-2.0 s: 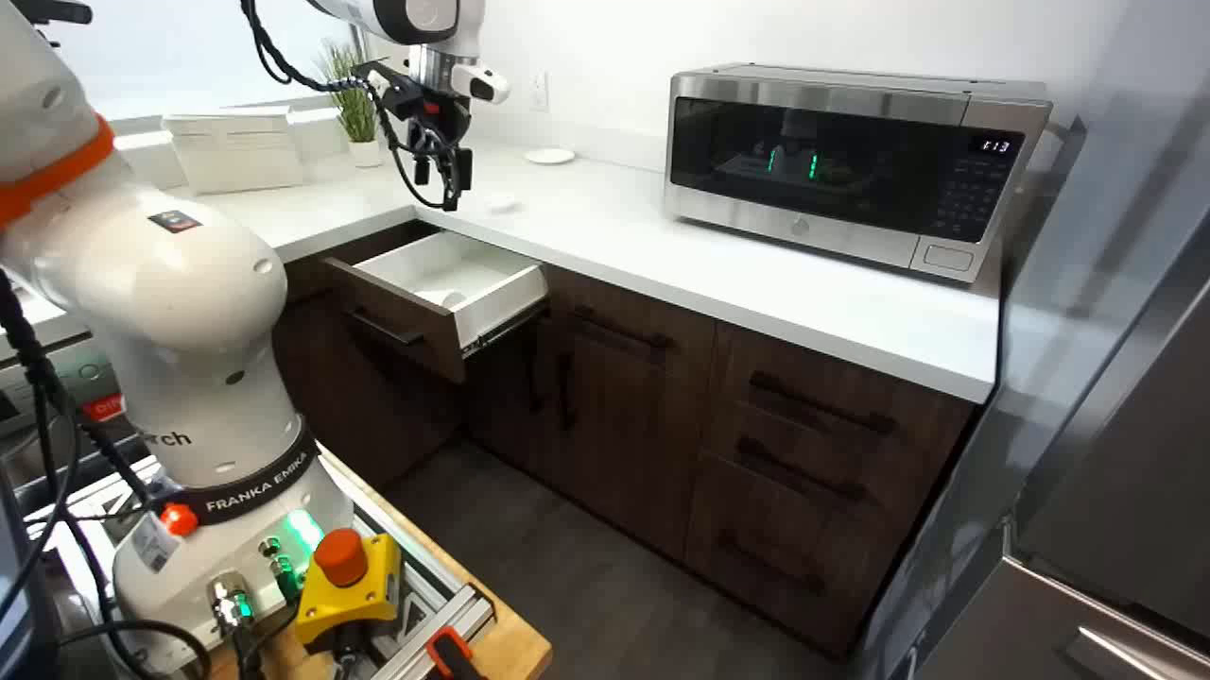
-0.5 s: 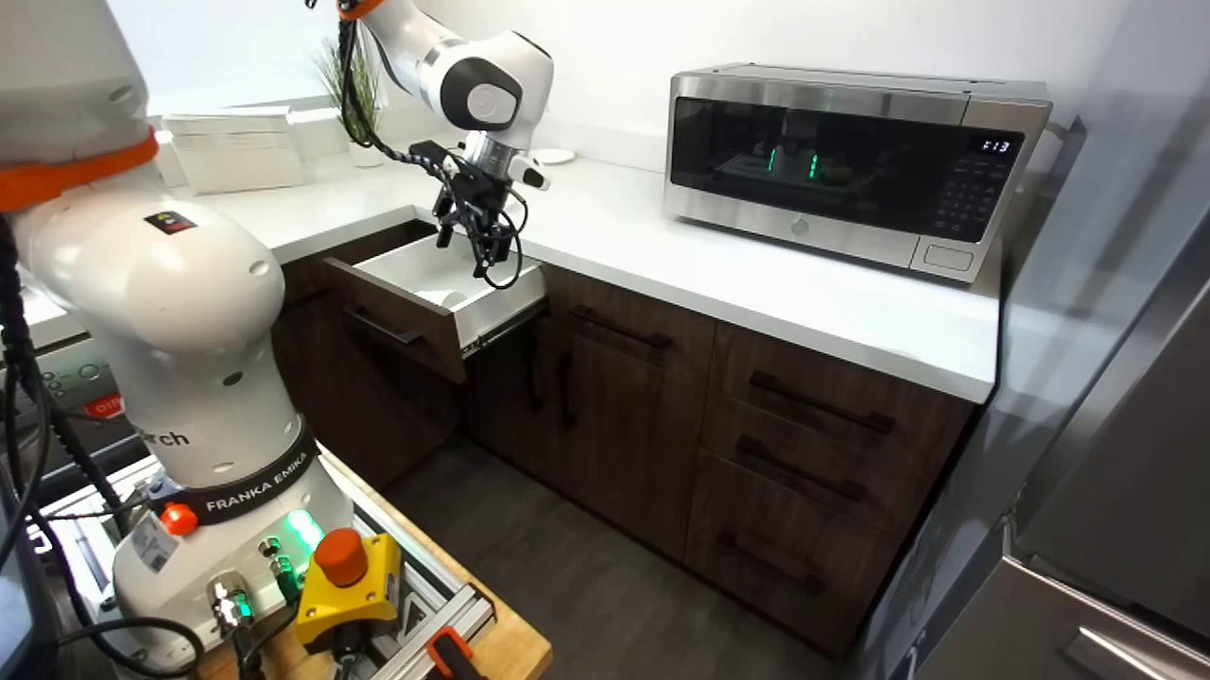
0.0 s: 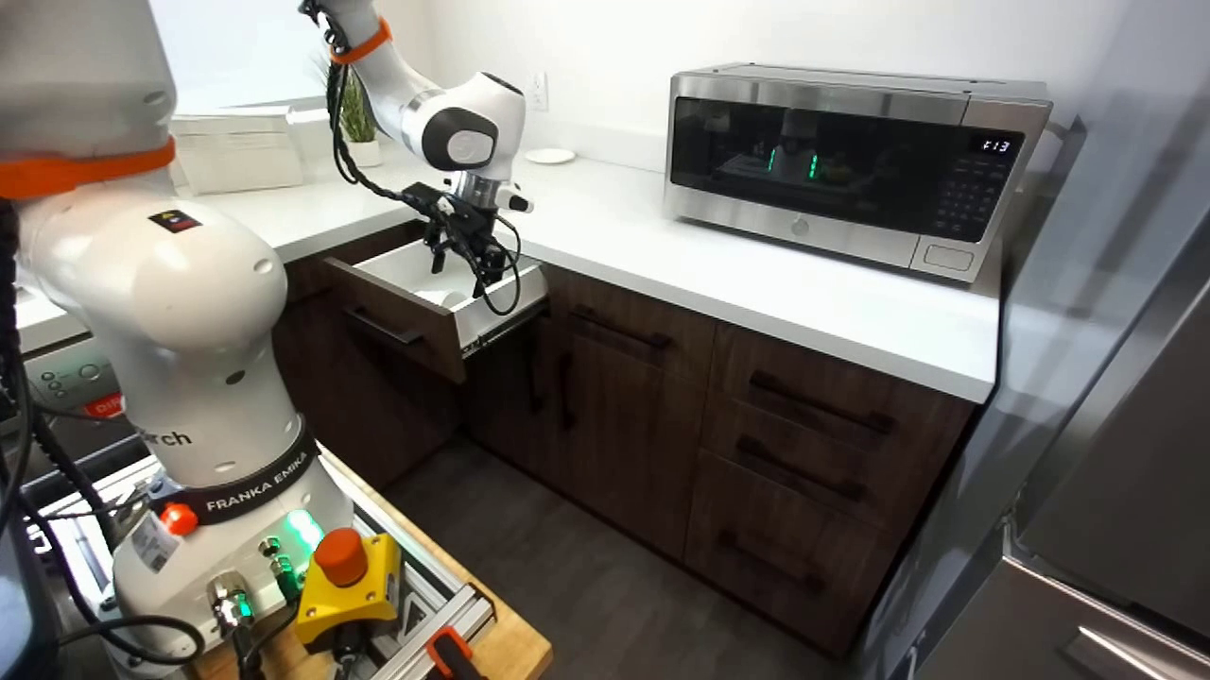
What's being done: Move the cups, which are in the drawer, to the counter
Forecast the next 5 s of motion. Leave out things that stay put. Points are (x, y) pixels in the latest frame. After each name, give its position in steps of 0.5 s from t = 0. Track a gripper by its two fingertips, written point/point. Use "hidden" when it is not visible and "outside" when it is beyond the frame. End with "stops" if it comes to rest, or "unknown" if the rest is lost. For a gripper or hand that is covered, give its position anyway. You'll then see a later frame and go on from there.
patterned paper cups: (435, 302) (435, 302) (435, 302) (435, 302) (435, 302) (432, 300) (420, 282) (421, 243) (451, 176) (496, 138) (516, 131)
gripper: (476, 297)/(438, 275) (460, 295)/(420, 276) (460, 282)/(423, 258) (462, 296)/(429, 269) (460, 302)/(429, 275) (443, 298)/(430, 287) (417, 273)/(415, 272) (407, 233)/(404, 231) (434, 158)/(431, 158) (478, 123)/(475, 123) (497, 112)/(494, 113)

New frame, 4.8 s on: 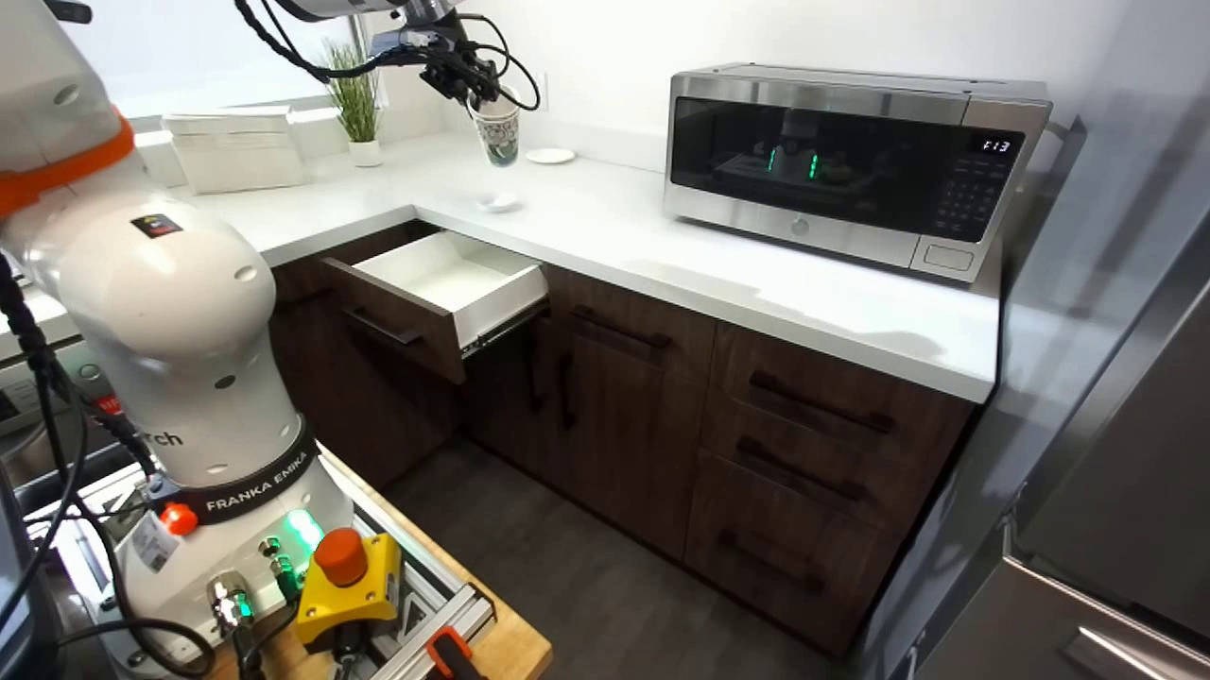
patterned paper cups: (497, 134) (545, 125) (555, 140) (568, 163) (581, 188) (570, 184) (560, 179) (562, 185) stops
gripper: (481, 117)/(478, 117) (531, 110)/(528, 110) (537, 109)/(534, 109) (571, 157)/(567, 158) (567, 180)/(564, 181) (551, 163)/(548, 164) (548, 169)/(545, 169) (549, 174)/(546, 174) (550, 177)/(547, 178) stops

